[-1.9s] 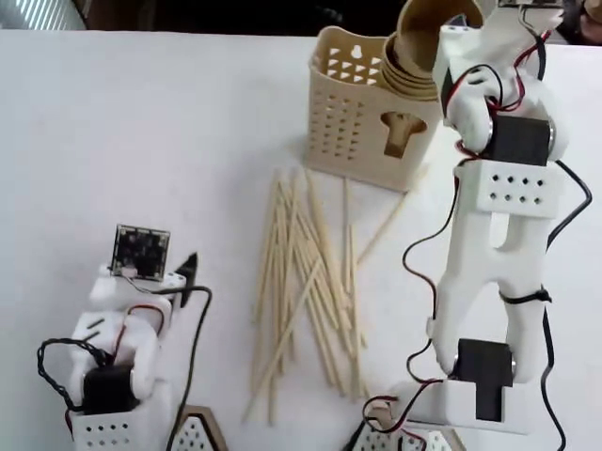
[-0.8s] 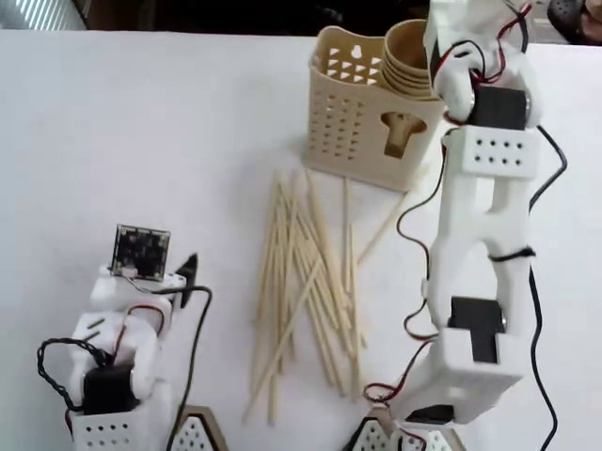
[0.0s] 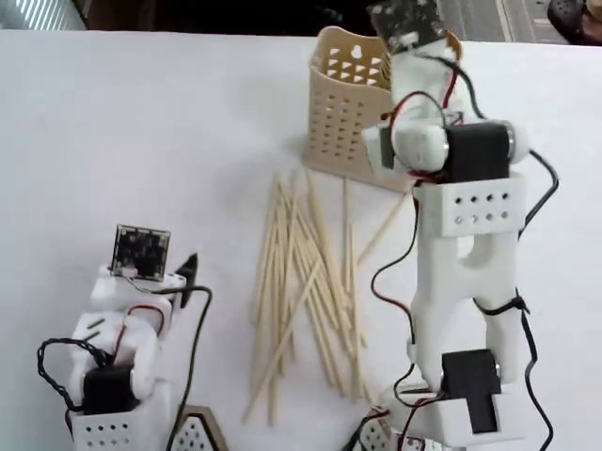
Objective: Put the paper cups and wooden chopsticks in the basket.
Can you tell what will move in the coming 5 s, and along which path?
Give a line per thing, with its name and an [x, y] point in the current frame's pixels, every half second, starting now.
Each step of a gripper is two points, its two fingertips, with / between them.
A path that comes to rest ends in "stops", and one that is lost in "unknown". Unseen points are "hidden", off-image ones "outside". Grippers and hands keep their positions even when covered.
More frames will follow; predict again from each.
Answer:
wooden chopstick: [325, 242] [325, 242] [325, 243] [321, 245] [308, 249] [303, 253] [303, 258] stops
wooden chopstick: [285, 335] [285, 335] [285, 335] [284, 335] [281, 331] [269, 317] [251, 296] [233, 275] stops
wooden chopstick: [355, 310] [355, 310] [353, 310] [345, 309] [328, 307] [318, 304] [311, 302] [305, 301] [307, 301] [310, 301] [317, 301]
wooden chopstick: [309, 256] [309, 256] [309, 256] [307, 256] [299, 258] stops
right gripper: [388, 141]/[421, 136] [339, 230]/[370, 221] [321, 252]/[351, 242] [322, 265]/[342, 258] [306, 285]/[319, 279] [292, 281]/[306, 275] [279, 262]/[300, 253] [266, 242]/[293, 231] [271, 250]/[297, 239] [278, 267]/[303, 256] [287, 266]/[306, 258]

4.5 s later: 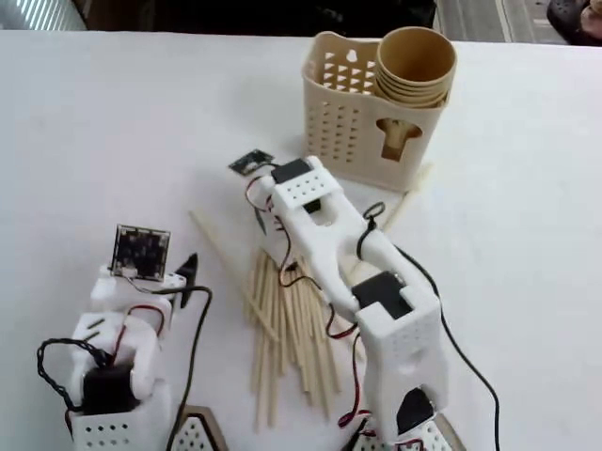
wooden chopstick: [303, 263] [304, 260] [304, 257] [306, 251] [305, 218] [303, 141] [320, 48] [346, 14] hidden hidden [334, 72]
wooden chopstick: [310, 301] [317, 301] [323, 301] [327, 301] stops
right gripper: [278, 267]/[303, 256] [287, 266]/[306, 258] [296, 265]/[310, 259] [302, 259]/[312, 255] [301, 224]/[312, 219] [299, 140]/[310, 136] [318, 40]/[329, 38] [355, 9]/[370, 7] [364, 40]/[386, 38] [362, 113]/[388, 110] [359, 186]/[390, 182]

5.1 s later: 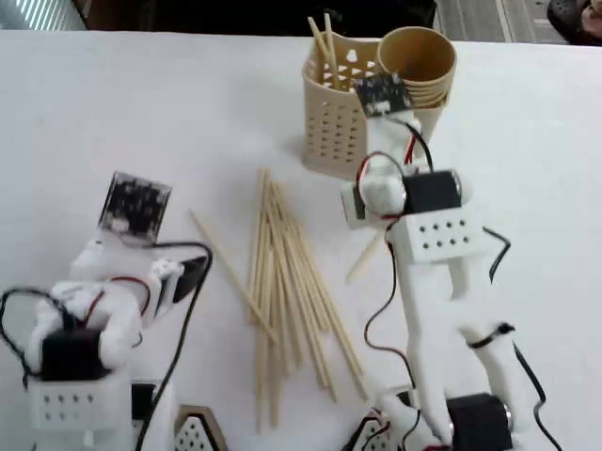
wooden chopstick: [233, 275] [233, 275] [233, 275] [233, 277] [230, 279] [214, 280] [194, 280] [175, 280] stops
wooden chopstick: [256, 247] [256, 247] [256, 247] [252, 247] [244, 247] [238, 247] [231, 246] [225, 246] stops
left gripper: [169, 258]/[207, 256] [212, 254]/[250, 266] [230, 240]/[263, 249] [236, 232]/[260, 239] [237, 235]/[249, 240] [225, 212]/[235, 215] [210, 180]/[220, 184] [196, 148]/[205, 152] [243, 109]/[256, 112] [291, 69]/[306, 73] [297, 64]/[319, 70]
right gripper: [359, 205]/[389, 201] [368, 252]/[395, 248] [369, 252]/[397, 248] [370, 252]/[398, 248] [371, 252]/[398, 248] [372, 251]/[399, 248] [374, 251]/[401, 247] stops

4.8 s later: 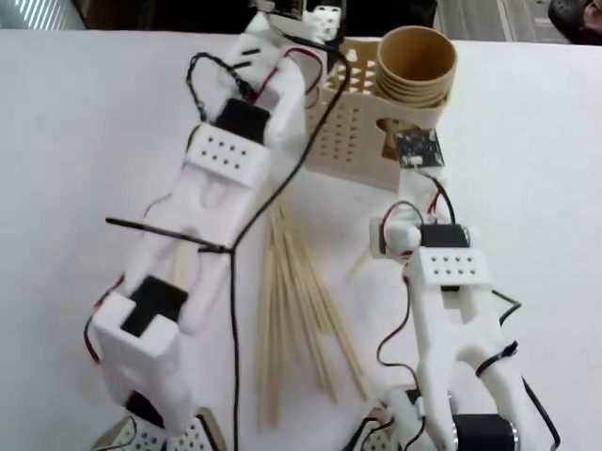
wooden chopstick: [175, 280] [175, 280] [175, 280] [175, 280] [175, 280] [178, 279] [195, 273] [183, 260] [175, 179] [248, 120] [321, 61]
wooden chopstick: [225, 246] [225, 246] [225, 246] [225, 246] [225, 246] [224, 246] [222, 244] [209, 227] [196, 143] hidden hidden
left gripper: [320, 45]/[337, 49] [262, 93]/[292, 101] [204, 142]/[247, 154] [160, 188]/[212, 203] [170, 227]/[216, 240] [183, 257]/[219, 268] [204, 257]/[213, 261] [190, 244]/[198, 248] [177, 169]/[185, 173] [247, 115]/[256, 119] [316, 61]/[327, 65]

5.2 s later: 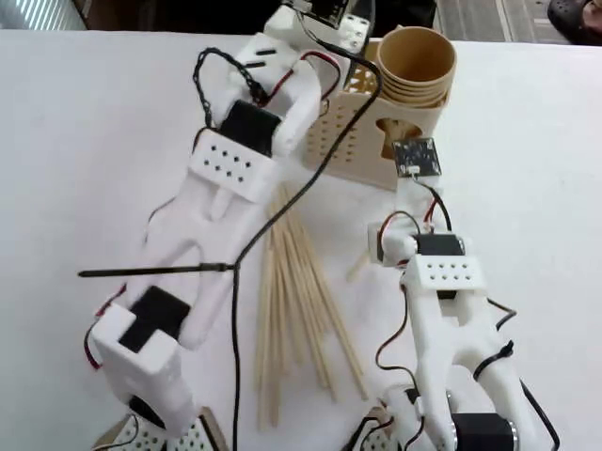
wooden chopstick: [350, 38] [360, 63] [339, 73] stops
wooden chopstick: [329, 301] [329, 301] [329, 301] [329, 301] [329, 301] [329, 301] [329, 301] [325, 301] [335, 242] [344, 183] [351, 63]
left gripper: [344, 39]/[356, 43] [285, 66]/[331, 68] [168, 113]/[214, 105] [125, 168]/[169, 158] [145, 235]/[179, 230] [155, 259]/[185, 258] [162, 265]/[187, 267] stops
right gripper: [378, 254]/[404, 252] [378, 254]/[404, 252] [372, 256]/[398, 253] [351, 267]/[377, 261] [322, 284]/[347, 275] [312, 295]/[335, 285] [309, 299]/[331, 288] [315, 295]/[325, 290] [327, 236]/[337, 232] [339, 177]/[350, 174] [352, 50]/[364, 48]

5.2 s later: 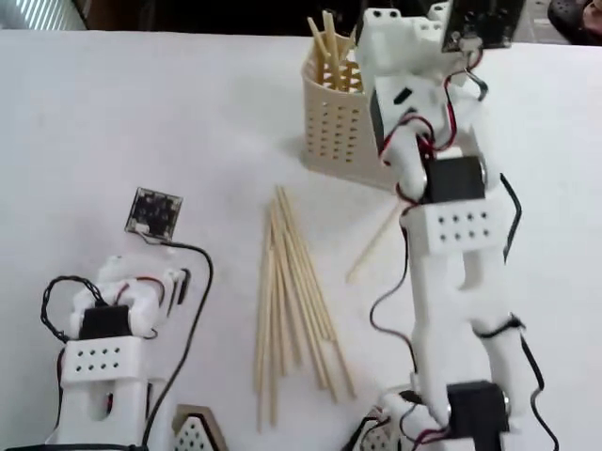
wooden chopstick: [356, 42] [354, 85] [352, 87] stops
wooden chopstick: [308, 263] [308, 263] [308, 263] [308, 263] [308, 263] [308, 263] [304, 251] [301, 239] [303, 245] [307, 265] [309, 263]
right gripper: [359, 26]/[371, 23] [369, 11]/[400, 23] [341, 123]/[369, 126] [312, 235]/[338, 229] [301, 281]/[323, 272] [302, 282]/[318, 274] [302, 270]/[315, 264] [302, 258]/[312, 254] [304, 268]/[318, 263] [301, 285]/[322, 276] [309, 284]/[321, 278]

